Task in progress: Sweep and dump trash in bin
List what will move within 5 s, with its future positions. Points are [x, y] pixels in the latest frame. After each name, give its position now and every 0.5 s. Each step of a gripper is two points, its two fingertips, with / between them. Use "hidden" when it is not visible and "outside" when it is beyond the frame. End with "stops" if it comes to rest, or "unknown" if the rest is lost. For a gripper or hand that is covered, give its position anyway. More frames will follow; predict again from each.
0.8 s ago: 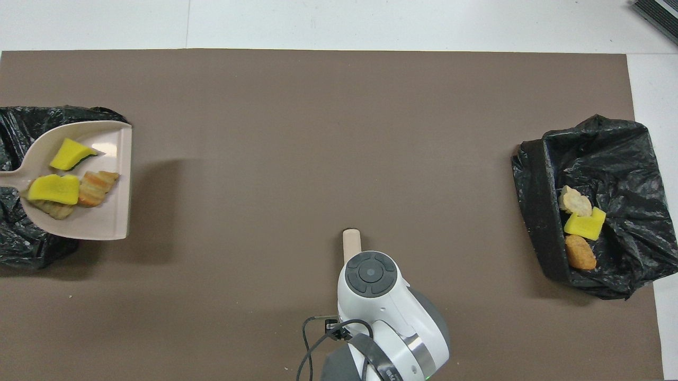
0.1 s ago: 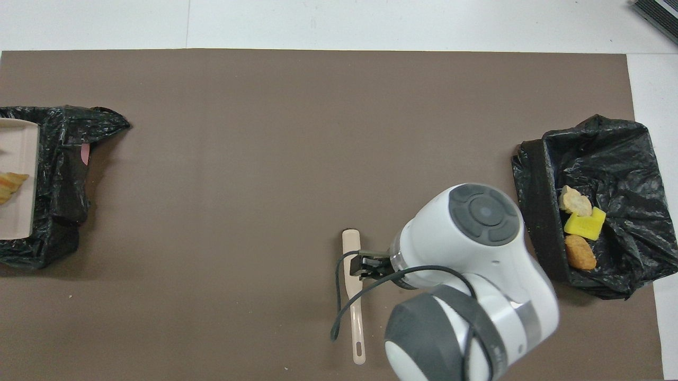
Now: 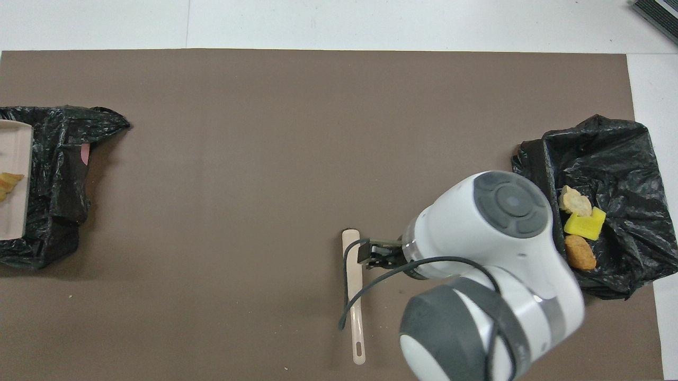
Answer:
beige dustpan: [0, 179] hidden hidden hidden [21, 153] [83, 147] [158, 134] [235, 130] [294, 139] [332, 144] [336, 145]
rounded yellow sponge piece: hidden hidden [16, 214] [29, 213] [30, 213] [30, 213] hidden hidden hidden [30, 213] [30, 213]
striped orange pastry piece: [3, 186] [0, 176] [5, 178] [7, 165] hidden hidden hidden [7, 165] stops
robot's left gripper: outside outside outside outside outside [14, 197]/[2, 185] [128, 193]/[113, 187] [225, 191]/[210, 189] [305, 176]/[292, 175] [339, 191]/[326, 191] [335, 168]/[295, 170]
robot's right gripper: [417, 273]/[370, 266] [538, 201]/[480, 195] [600, 185]/[529, 178] [605, 174]/[536, 166] [620, 193]/[554, 183] stops

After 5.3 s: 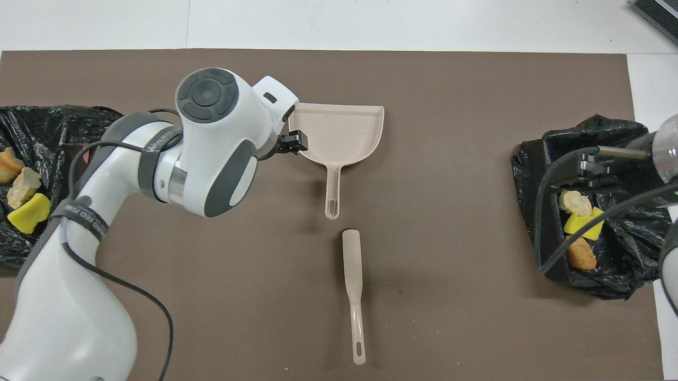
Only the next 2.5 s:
robot's left gripper: [294, 149]/[253, 153] [215, 133]/[172, 134] [133, 144]/[85, 141] [105, 169]/[50, 164] [99, 181]/[42, 176] [100, 185]/[43, 180]

